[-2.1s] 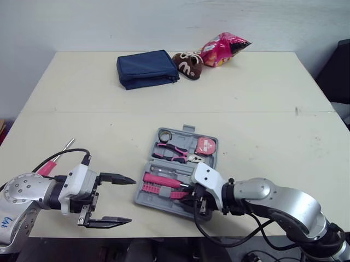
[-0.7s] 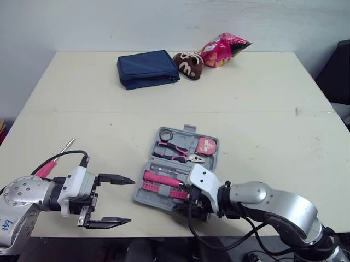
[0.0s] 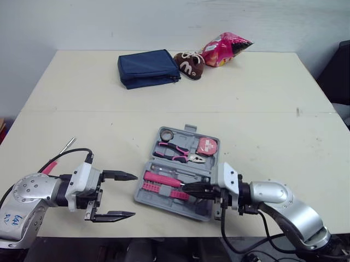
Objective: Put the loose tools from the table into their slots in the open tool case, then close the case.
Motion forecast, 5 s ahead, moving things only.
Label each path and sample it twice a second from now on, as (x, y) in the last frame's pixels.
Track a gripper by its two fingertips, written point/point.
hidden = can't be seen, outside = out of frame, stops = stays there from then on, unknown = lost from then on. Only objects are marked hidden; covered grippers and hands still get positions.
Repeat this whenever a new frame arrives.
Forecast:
pink-handled screwdriver: (51, 163) (51, 163) (53, 161) (54, 161) (54, 162) (52, 163) (56, 163) (62, 163) (136, 167) (176, 194) (174, 198)
left gripper: (138, 178)/(136, 213) (138, 178)/(136, 213) (133, 173)/(134, 206) (43, 175)/(38, 192) (14, 171)/(16, 183) (27, 164)/(42, 177) (42, 162)/(57, 172) (59, 163)/(66, 169) (130, 164)/(130, 174) (167, 188)/(166, 197) (166, 191)/(164, 201)
right gripper: (182, 189)/(183, 186) (183, 196)/(184, 193) (183, 190)/(185, 187) (278, 190)/(293, 173) (300, 183)/(320, 159) (273, 172)/(292, 145) (252, 178)/(266, 145) (235, 194)/(242, 155) (238, 201)/(241, 163) (247, 220)/(249, 182) (244, 220)/(248, 181)

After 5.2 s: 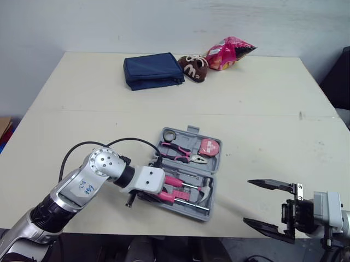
pink-handled screwdriver: (173, 199) (174, 204) (174, 204) (174, 205) (174, 205) (172, 205) (174, 206) (178, 207) stops
left gripper: (166, 193)/(164, 202) (179, 182)/(172, 208) (178, 189)/(173, 208) (177, 196)/(174, 207) (171, 191)/(169, 196) (154, 160)/(152, 162) (153, 162)/(151, 166) (143, 157)/(146, 164) (132, 145)/(145, 156) (147, 147)/(161, 153) (157, 152)/(165, 154)
right gripper: (243, 219)/(247, 181) (242, 216)/(246, 179) (240, 215)/(245, 179) (238, 214)/(244, 179) (234, 208)/(240, 177) (221, 188)/(226, 175) (214, 178)/(216, 176) (221, 174)/(228, 166) (228, 168)/(239, 157) (216, 158)/(222, 155) (208, 158)/(215, 156)

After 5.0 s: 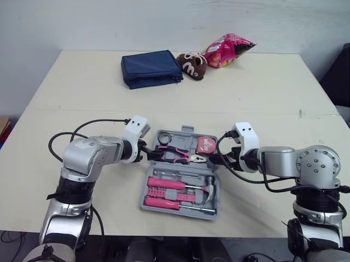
grey plastic tool case: (182, 174) (187, 160) (189, 161) (189, 170) (190, 175) (191, 174) (192, 171) (194, 172) (194, 174) (190, 178) (187, 177)
pink-handled screwdriver: (178, 206) (184, 195) (186, 190) (185, 189) hidden hidden hidden hidden hidden hidden hidden
pink-handled claw hammer: (183, 186) (187, 176) (188, 172) (187, 172) hidden hidden hidden hidden hidden hidden hidden
left gripper: (157, 152)/(165, 154) (158, 139)/(164, 140) (155, 136)/(160, 143) (149, 140)/(154, 159) (131, 134)/(138, 150) (142, 143)/(145, 152) (161, 156)/(159, 159) (170, 161)/(169, 164) (205, 163)/(204, 165) (202, 180)/(200, 182) (200, 176)/(199, 179)
right gripper: (208, 158)/(215, 156) (216, 143)/(221, 142) (220, 148)/(227, 140) (223, 166)/(232, 148) (239, 186)/(244, 177) (228, 190)/(231, 185) (209, 190)/(211, 188) (222, 180)/(223, 178) (235, 195)/(237, 192) (220, 190)/(221, 187) (213, 189)/(214, 186)

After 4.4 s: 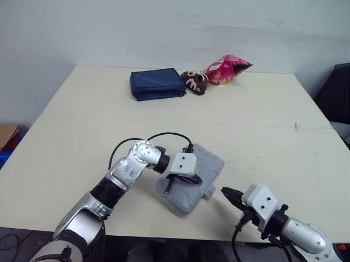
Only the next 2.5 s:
grey plastic tool case: (190, 178) (187, 177) (184, 177) (182, 176) (182, 175) (184, 172)
left gripper: (202, 180)/(201, 183) (201, 177)/(199, 180) (200, 174)/(198, 176) (199, 171)/(197, 173) (180, 154)/(178, 157) (106, 142)/(114, 157)
right gripper: (221, 191)/(223, 188) (214, 189)/(216, 186) (207, 187)/(209, 184) (200, 186)/(202, 182) (231, 185)/(232, 182) (268, 179)/(279, 156)

